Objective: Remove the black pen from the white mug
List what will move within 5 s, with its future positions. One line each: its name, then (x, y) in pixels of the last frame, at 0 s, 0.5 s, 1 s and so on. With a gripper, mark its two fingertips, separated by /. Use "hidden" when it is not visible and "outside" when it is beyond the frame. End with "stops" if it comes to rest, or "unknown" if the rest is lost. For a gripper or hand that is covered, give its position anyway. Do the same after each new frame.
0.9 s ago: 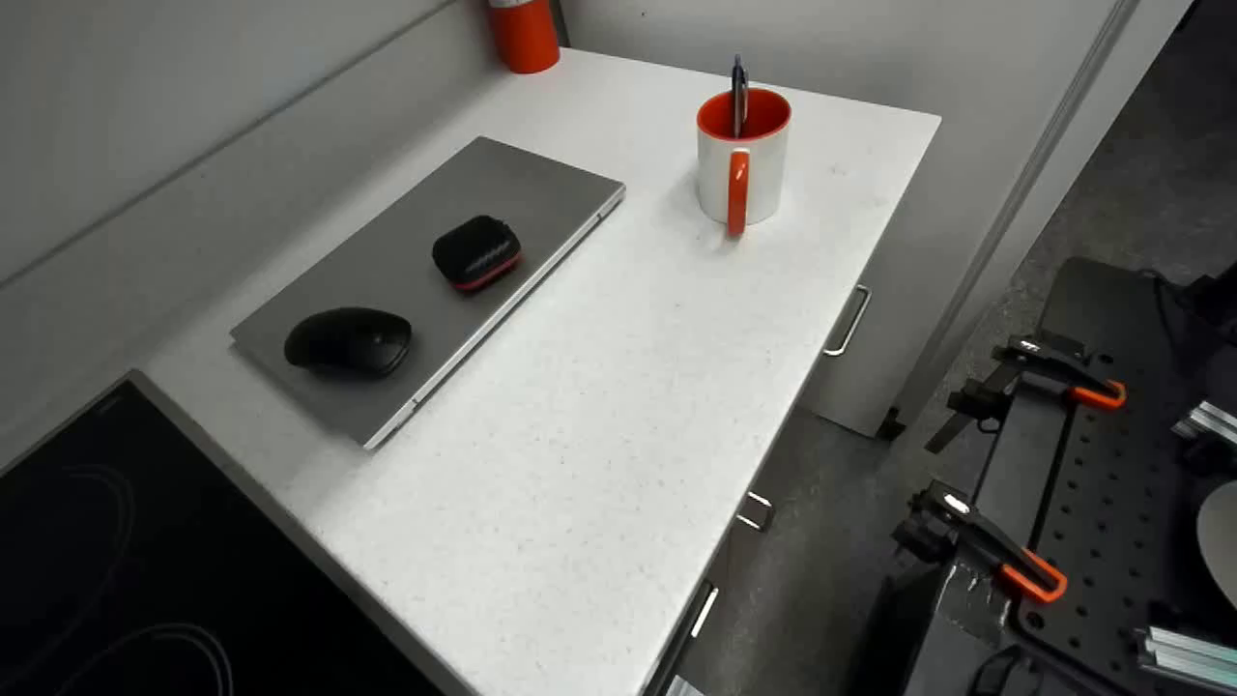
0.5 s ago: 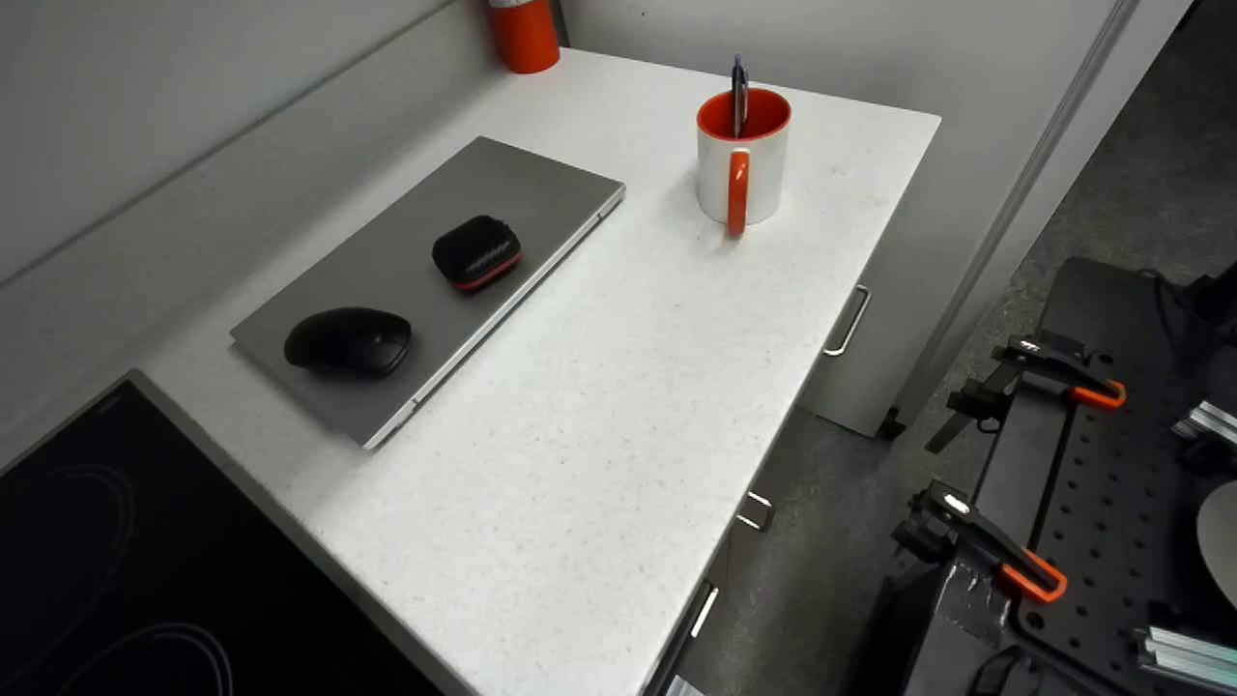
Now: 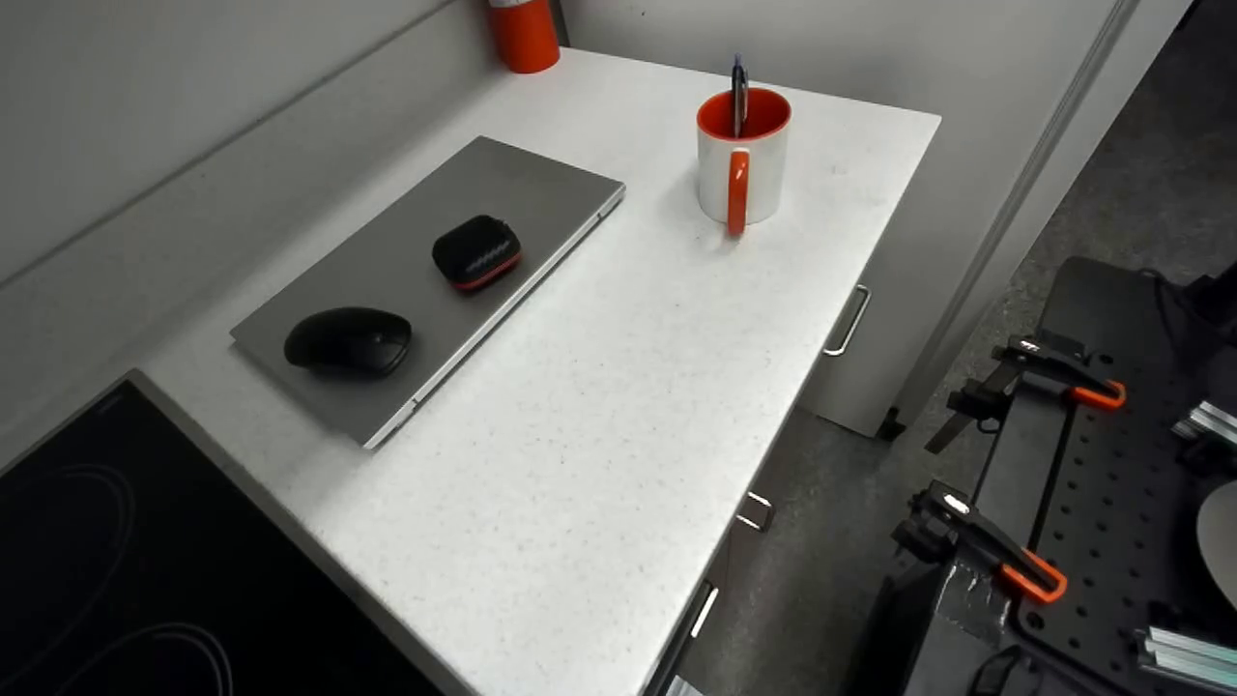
gripper: outside outside outside outside (864, 8)/(830, 27) (810, 48)/(764, 61) (793, 52)/(742, 65) (782, 58)/(730, 74) (777, 66)/(726, 82) (761, 84)/(740, 90) (747, 86)/(742, 87)

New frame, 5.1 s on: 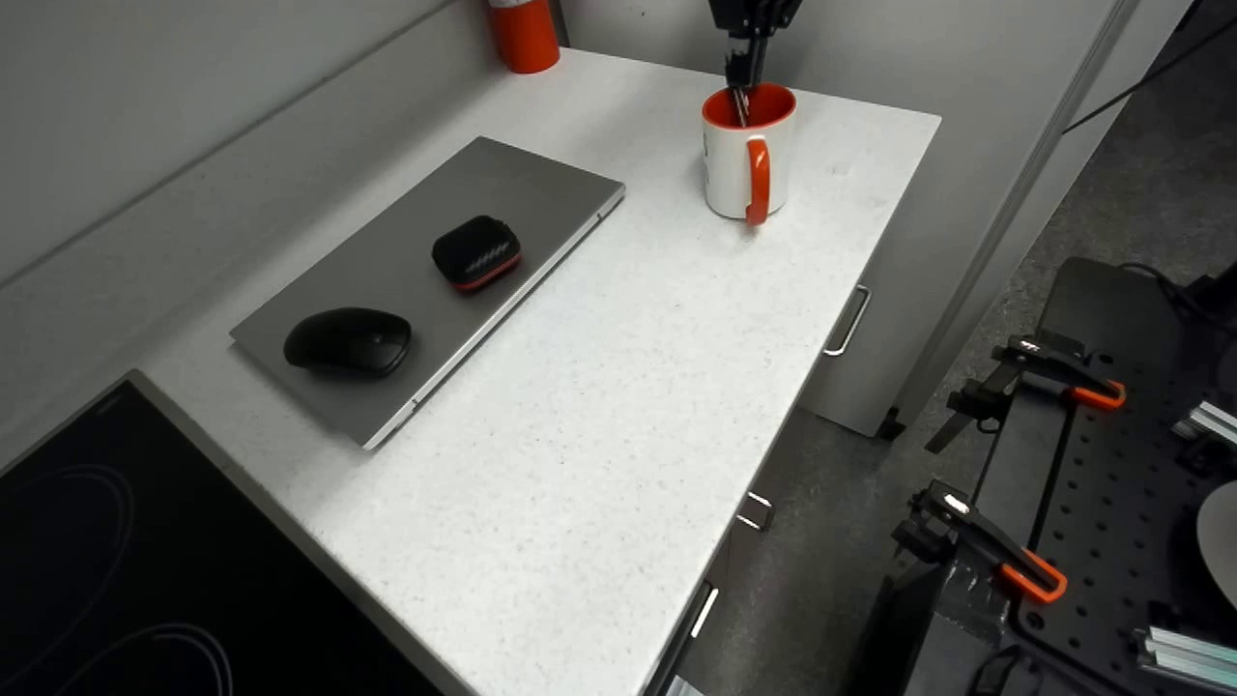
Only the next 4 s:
black pen: (744, 124) (748, 123) (753, 112) (757, 61) (736, 65) (689, 224) (680, 289) (664, 283) (661, 284)
gripper: (748, 85)/(743, 86) (754, 84)/(749, 85) (760, 80)/(755, 81) outside outside (678, 184)/(675, 186) (659, 244)/(656, 247) (646, 216)/(626, 227) (644, 189)/(600, 211)

